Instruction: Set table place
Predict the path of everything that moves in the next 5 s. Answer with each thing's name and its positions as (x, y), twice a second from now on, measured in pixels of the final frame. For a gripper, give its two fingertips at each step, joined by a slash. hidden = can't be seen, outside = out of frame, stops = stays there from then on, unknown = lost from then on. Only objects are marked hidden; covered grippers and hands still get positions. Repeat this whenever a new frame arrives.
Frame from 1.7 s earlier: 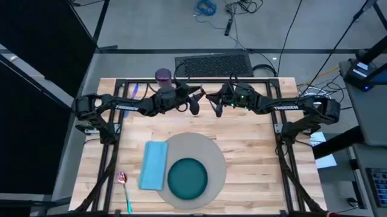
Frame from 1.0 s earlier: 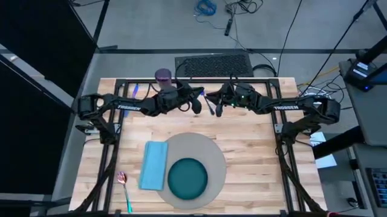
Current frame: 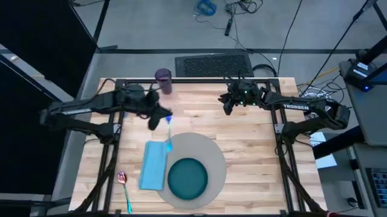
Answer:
iridescent fork: (169, 131) (157, 159) (155, 166) stops
left gripper: (171, 115)/(172, 112) (161, 143)/(163, 141) (158, 153)/(160, 151) (157, 153)/(159, 151) (156, 153)/(159, 152) (156, 154)/(159, 153) (155, 155)/(158, 154) (154, 157)/(157, 156) (153, 158)/(157, 156) (148, 155)/(153, 153) (142, 151)/(149, 149)
right gripper: (218, 100)/(220, 95) (214, 120)/(216, 115) (213, 130)/(215, 125) stops

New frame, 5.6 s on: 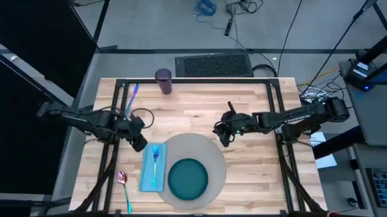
left gripper: (135, 146)/(143, 143) (135, 126)/(143, 124) (134, 108)/(141, 107) (132, 99)/(140, 99) (131, 98)/(139, 97) (131, 97)/(139, 96) (130, 96)/(139, 96) (130, 96)/(138, 96) (129, 97)/(138, 98) (128, 101)/(135, 102) (130, 102)/(133, 103)
right gripper: (212, 132)/(215, 127) (209, 139)/(211, 134) (208, 140)/(210, 135) (210, 140)/(212, 135) (211, 142)/(213, 136) (211, 143)/(213, 138) (214, 143)/(215, 138) (216, 143)/(217, 138) stops

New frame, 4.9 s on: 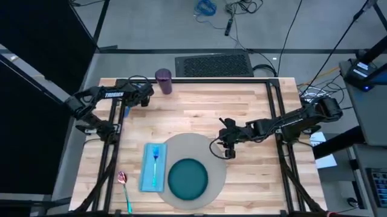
iridescent knife: (131, 101) (131, 101) (134, 108) (147, 126) (148, 128) (149, 130) hidden hidden (157, 121) (157, 119) (158, 116)
left gripper: (129, 102)/(133, 102) (130, 103)/(133, 103) (134, 109)/(136, 110) (143, 116)/(146, 116) (145, 122)/(148, 121) (147, 128)/(150, 128) (154, 129)/(157, 128) (161, 129)/(163, 128) (159, 125)/(161, 124) (156, 121)/(158, 119) (155, 118)/(156, 115)
right gripper: (217, 143)/(218, 138) (217, 144)/(218, 139) (217, 145)/(218, 139) (217, 145)/(218, 139) (217, 145)/(218, 139) (217, 146)/(218, 140) (217, 146)/(218, 140) (217, 146)/(218, 140) (213, 144)/(214, 138) (210, 141)/(211, 135) (208, 138)/(209, 133)

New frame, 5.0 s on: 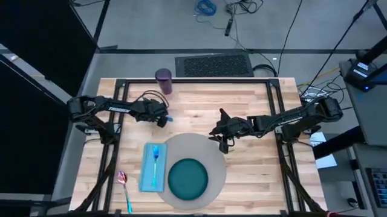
iridescent knife: (158, 116) (173, 121) (178, 122) (178, 122) (177, 122) (176, 121) (176, 121) (177, 121) (177, 120) (184, 122) (194, 124)
left gripper: (155, 118)/(156, 115) (168, 121)/(169, 119) (169, 121)/(171, 119) (165, 120)/(167, 117) (161, 118)/(163, 116) (160, 117)/(162, 115) stops
right gripper: (208, 138)/(209, 133) (208, 133)/(210, 128) (201, 128)/(203, 122) (189, 124)/(191, 118) (178, 121)/(180, 115) (175, 122)/(178, 116) (175, 124)/(177, 117) (176, 124)/(178, 118) (179, 123)/(180, 119) (184, 123)/(186, 120) (192, 125)/(194, 122)

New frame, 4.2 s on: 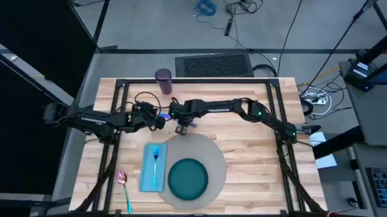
iridescent knife: (178, 120) (188, 123) (199, 125) (207, 127) stops
left gripper: (160, 118)/(161, 114) (160, 118)/(161, 113) (160, 119)/(161, 112) (160, 120)/(160, 112) (159, 120)/(160, 111) (160, 117)/(160, 108) stops
right gripper: (180, 122)/(181, 119) (188, 124)/(189, 121) (196, 125)/(197, 122) (205, 127)/(206, 123) (215, 127)/(217, 121) (212, 127)/(214, 119) (210, 128)/(212, 121) (207, 130)/(209, 123) stops

